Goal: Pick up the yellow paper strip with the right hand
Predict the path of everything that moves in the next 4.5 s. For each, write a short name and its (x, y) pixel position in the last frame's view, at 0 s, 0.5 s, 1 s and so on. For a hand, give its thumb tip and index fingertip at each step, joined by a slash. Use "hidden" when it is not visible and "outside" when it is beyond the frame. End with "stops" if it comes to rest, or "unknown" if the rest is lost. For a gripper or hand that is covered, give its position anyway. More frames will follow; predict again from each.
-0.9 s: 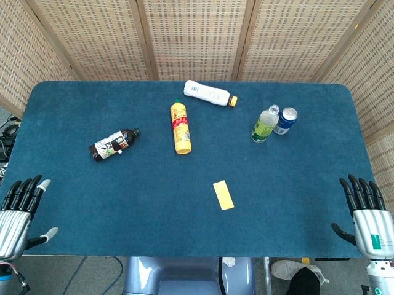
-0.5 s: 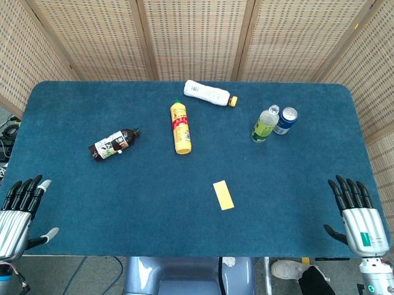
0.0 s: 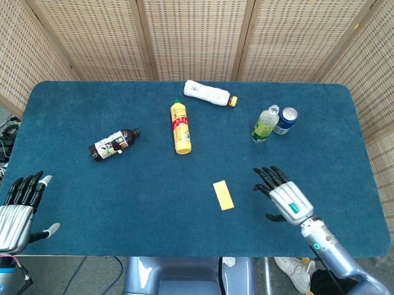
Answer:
yellow paper strip: (223, 195) (223, 195) (223, 195) (223, 195) (223, 195) (223, 195) (223, 194) (221, 193) (219, 185) (203, 163)
right robot hand: (267, 216)/(254, 189) (230, 214)/(217, 194) (225, 211)/(214, 192) (223, 198)/(214, 178) (225, 203)/(216, 184) (226, 211)/(218, 194) (226, 208)/(220, 192) (225, 202)/(222, 196) (219, 184)/(216, 181) (204, 160)/(202, 157)

